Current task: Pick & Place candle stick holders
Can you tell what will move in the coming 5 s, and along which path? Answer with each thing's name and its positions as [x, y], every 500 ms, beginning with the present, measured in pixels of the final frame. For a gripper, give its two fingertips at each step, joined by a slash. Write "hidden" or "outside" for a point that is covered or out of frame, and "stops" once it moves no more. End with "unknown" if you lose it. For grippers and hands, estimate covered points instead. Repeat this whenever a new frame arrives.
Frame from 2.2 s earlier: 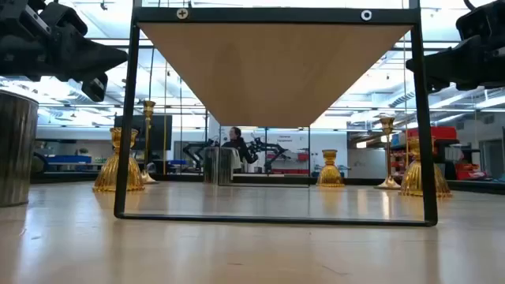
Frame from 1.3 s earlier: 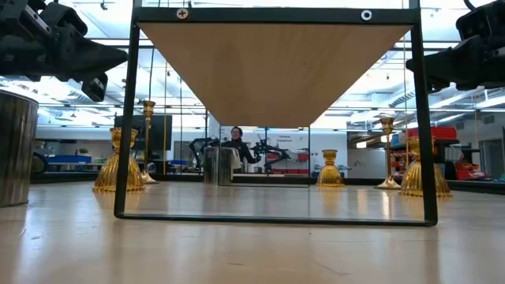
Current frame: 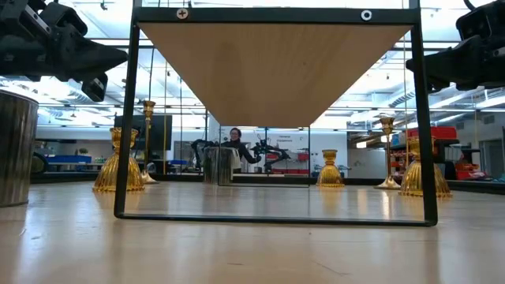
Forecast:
robot's right gripper: [409, 63]/[407, 64] [409, 63]/[407, 64] [409, 63]/[407, 64] [409, 63]/[407, 64] [409, 63]/[407, 64] [406, 64]/[404, 65] [407, 60]/[405, 61] [408, 46]/[405, 49] [415, 4]/[412, 8] outside outside

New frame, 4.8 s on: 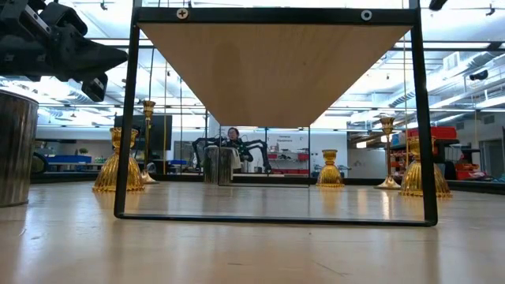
robot's right gripper: outside outside outside outside outside outside outside outside outside outside outside/[384, 20]

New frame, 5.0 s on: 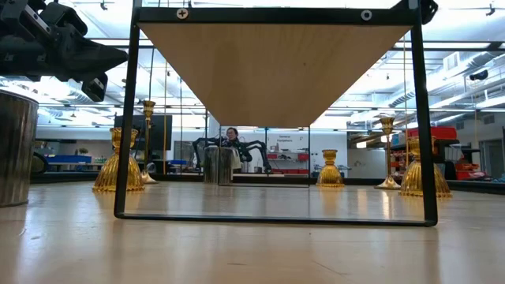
robot's right gripper: outside/[384, 20] [391, 38]/[384, 58] [401, 73]/[391, 84] [419, 118]/[402, 124] [424, 128]/[407, 133] [415, 113]/[405, 125] [412, 126]/[401, 132] [416, 143]/[404, 146] [416, 144]/[407, 146] stops

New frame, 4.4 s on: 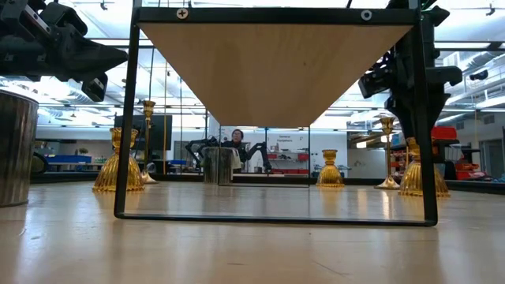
amber ribbed glass candle holder: [422, 169] [423, 169] [423, 169] [424, 169] [424, 169] [424, 169] [424, 169] [424, 169] [433, 164] [427, 168] [417, 173]
robot's right gripper: [415, 144]/[408, 146] [415, 144]/[408, 146] [414, 144]/[408, 145] [415, 145]/[407, 146] [429, 144]/[416, 146] [422, 145]/[412, 146] [421, 144]/[414, 146] [421, 144]/[415, 146] [435, 142]/[428, 143] [412, 107]/[408, 110] [391, 80]/[390, 81]

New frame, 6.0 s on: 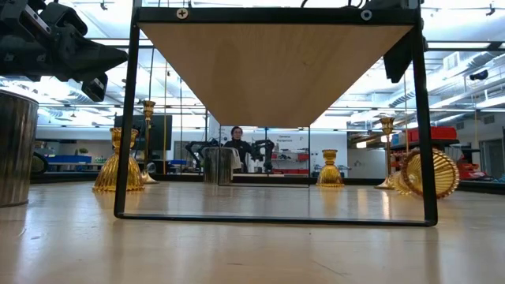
amber ribbed glass candle holder: [426, 173] [420, 173] [424, 173] [426, 173] [424, 173] [421, 173] [422, 173] [423, 173] [433, 173] [437, 174] [439, 174]
robot's right gripper: [389, 80]/[393, 83] [378, 81]/[396, 87] [378, 91]/[401, 95] [387, 125]/[412, 131] [395, 150]/[424, 156] [386, 158]/[418, 165] [386, 175]/[421, 179] [387, 186]/[423, 189] [397, 193]/[417, 194] stops

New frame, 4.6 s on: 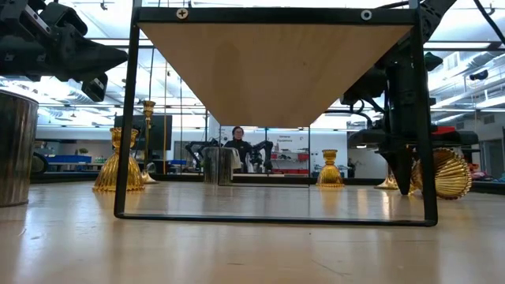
amber ribbed glass candle holder: [438, 174] [439, 174] [438, 162] [436, 149] hidden hidden [317, 17] [303, 17] hidden hidden hidden
robot's right gripper: [401, 193]/[416, 194] [401, 193]/[416, 193] [403, 180]/[418, 181] [396, 157]/[410, 160] [359, 111]/[370, 115] [330, 62]/[339, 67] [298, 18]/[303, 25] [280, 16]/[284, 23] [267, 47]/[271, 53] [263, 67]/[268, 72] [260, 80]/[265, 85]

